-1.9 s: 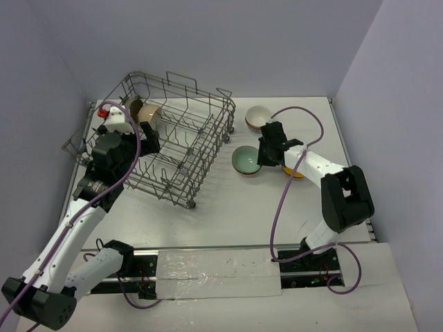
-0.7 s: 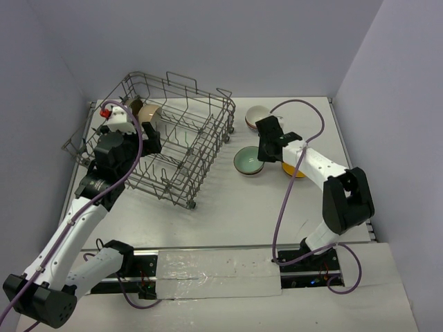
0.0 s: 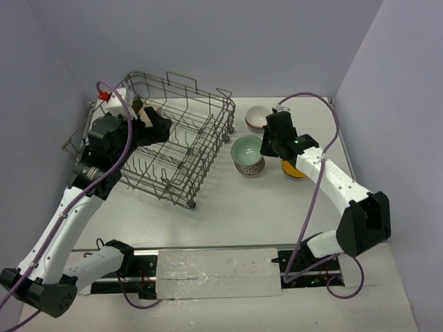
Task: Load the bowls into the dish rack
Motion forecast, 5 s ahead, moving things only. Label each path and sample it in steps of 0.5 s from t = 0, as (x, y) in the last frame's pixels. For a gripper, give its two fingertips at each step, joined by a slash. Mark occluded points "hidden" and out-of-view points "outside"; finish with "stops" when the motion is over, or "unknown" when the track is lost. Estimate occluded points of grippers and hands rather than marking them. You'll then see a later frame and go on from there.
pale green bowl: (247, 151) (254, 136) (255, 136) (254, 136) (250, 136) (246, 136) hidden (151, 98) (156, 106) (159, 111) (160, 113)
robot's left gripper: (145, 123)/(170, 121) (204, 122)/(228, 125) (231, 130)/(246, 132) (233, 131)/(242, 132) (237, 132)/(237, 132) (211, 116)/(211, 116) (127, 75)/(128, 75) (147, 90)/(147, 91) (153, 96)/(153, 97) (155, 101)/(156, 102) (156, 102)/(156, 102)
robot's right gripper: (263, 149)/(264, 149) (271, 135)/(273, 136) (271, 136)/(273, 137) (270, 137)/(271, 137) (269, 137)/(270, 138) (260, 132)/(280, 136) (263, 137)/(285, 140) (265, 138)/(287, 142) (265, 141)/(288, 145) stops

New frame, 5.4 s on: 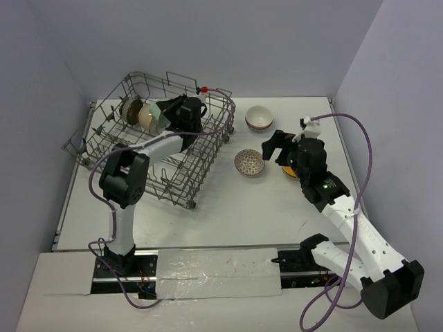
pale green bowl: (161, 114) (164, 116) (166, 121) stops
brown lattice-patterned bowl: (249, 163) (249, 163) (249, 163) (249, 163) (249, 163) (249, 163) (249, 163) (248, 163) (253, 155) (264, 142) (269, 141)
robot's left gripper: (159, 103)/(159, 103) (161, 104)/(164, 108) (162, 108)/(168, 116) (160, 107)/(170, 117) (160, 105)/(176, 117) (155, 95)/(178, 103) (127, 94)/(155, 88) (131, 118)/(158, 114) (158, 124)/(183, 123) (223, 131)/(246, 136) (244, 137)/(258, 140)
robot's right gripper: (263, 143)/(286, 147) (263, 144)/(286, 148) (263, 144)/(285, 148) (262, 145)/(284, 148) (261, 145)/(283, 148) (260, 147)/(282, 149) (258, 160)/(276, 164) (259, 167)/(265, 169) (266, 165)/(266, 165) (279, 145)/(279, 145) (284, 144)/(284, 144)

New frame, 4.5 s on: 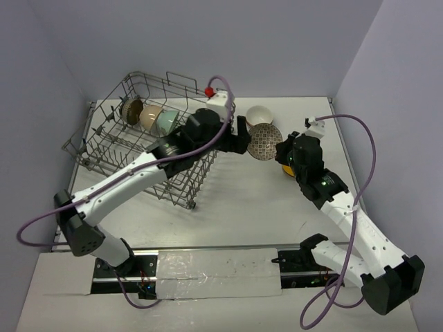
brown lattice-patterned bowl: (264, 141) (269, 141) (268, 141) (252, 131) (224, 122) (195, 113) (179, 109) (180, 111) (179, 113) stops
robot's left gripper: (226, 132)/(250, 137) (245, 137)/(256, 140) (251, 136)/(251, 136) (238, 128)/(238, 128) (162, 75)/(162, 75) (170, 91)/(170, 91) (176, 101)/(176, 101) (174, 104)/(174, 104) (175, 105)/(175, 105) (177, 107)/(177, 107) (178, 106)/(178, 106)
robot's right gripper: (279, 145)/(279, 145) (284, 144)/(284, 144) (282, 145)/(282, 145) (266, 142)/(286, 147) (266, 143)/(288, 146) (267, 144)/(290, 148) (268, 145)/(291, 149) (267, 148)/(290, 152) stops

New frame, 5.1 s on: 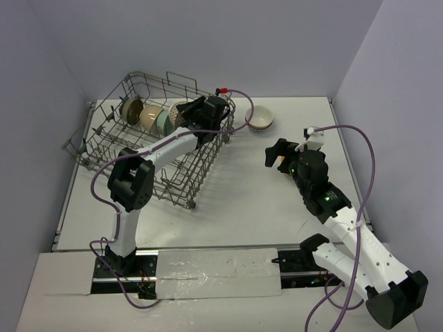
brown lattice-patterned bowl: (180, 115) (179, 116) (180, 120) (182, 124) (185, 129) stops
robot's left gripper: (179, 107)/(179, 107) (178, 107)/(179, 108) (177, 107)/(180, 110) (177, 105)/(186, 115) (177, 107)/(191, 121) (180, 113)/(197, 127) (169, 99)/(193, 108) (134, 94)/(162, 93) (121, 127)/(148, 122) stops
robot's right gripper: (267, 149)/(290, 153) (267, 149)/(290, 152) (267, 149)/(290, 152) (268, 149)/(290, 152) (267, 149)/(290, 152) (267, 149)/(290, 152) (266, 149)/(289, 152) (268, 122)/(290, 130) (268, 113)/(281, 120) (266, 120)/(273, 123) (272, 125)/(272, 125)

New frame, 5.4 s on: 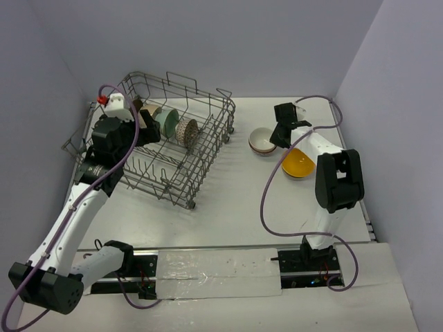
cream bowl with white inside: (262, 139) (263, 131) (250, 134) (247, 136) (245, 136) (164, 113) (97, 115) (88, 116) (89, 124) (90, 128) (90, 129)
robot's left gripper: (133, 126)/(158, 123) (161, 118)/(184, 117) (209, 124)/(232, 127) (227, 132)/(234, 134) (228, 131)/(228, 131) (140, 107)/(141, 107) (82, 115)/(82, 115) (79, 109)/(79, 110) (82, 116)/(83, 116) (85, 120)/(86, 120) (85, 120)/(87, 122)
robot's right gripper: (277, 143)/(277, 143) (277, 135)/(278, 135) (264, 134)/(265, 134) (262, 137)/(263, 137) (257, 136)/(265, 138) (245, 142)/(266, 140) (244, 153)/(265, 148) (244, 153)/(266, 149) (248, 152)/(270, 148) (249, 151)/(271, 148) (251, 151)/(274, 148)

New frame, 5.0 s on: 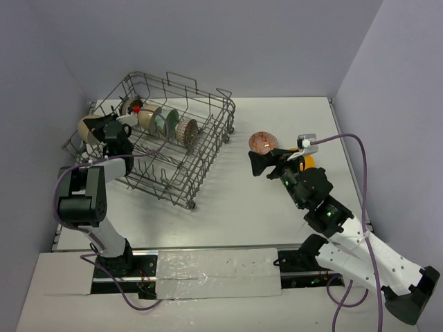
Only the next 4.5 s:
cream bowl with white inside: (90, 129) (92, 131) (99, 140) (101, 142) hidden hidden hidden hidden hidden hidden
robot's left gripper: (86, 120)/(87, 121) (86, 123)/(89, 126) (89, 128)/(99, 138) (88, 128)/(105, 141) (87, 132)/(109, 142) (96, 121)/(122, 124) (94, 116)/(121, 108) (117, 123)/(143, 119) (126, 123)/(151, 121) (140, 126)/(162, 125)
robot's right gripper: (251, 151)/(273, 148) (254, 149)/(277, 148) (257, 148)/(279, 147) (256, 148)/(279, 147) (254, 149)/(277, 148) (250, 149)/(274, 149) (264, 130)/(284, 139) (269, 137)/(284, 145) (272, 141)/(279, 144) (272, 146)/(273, 147)

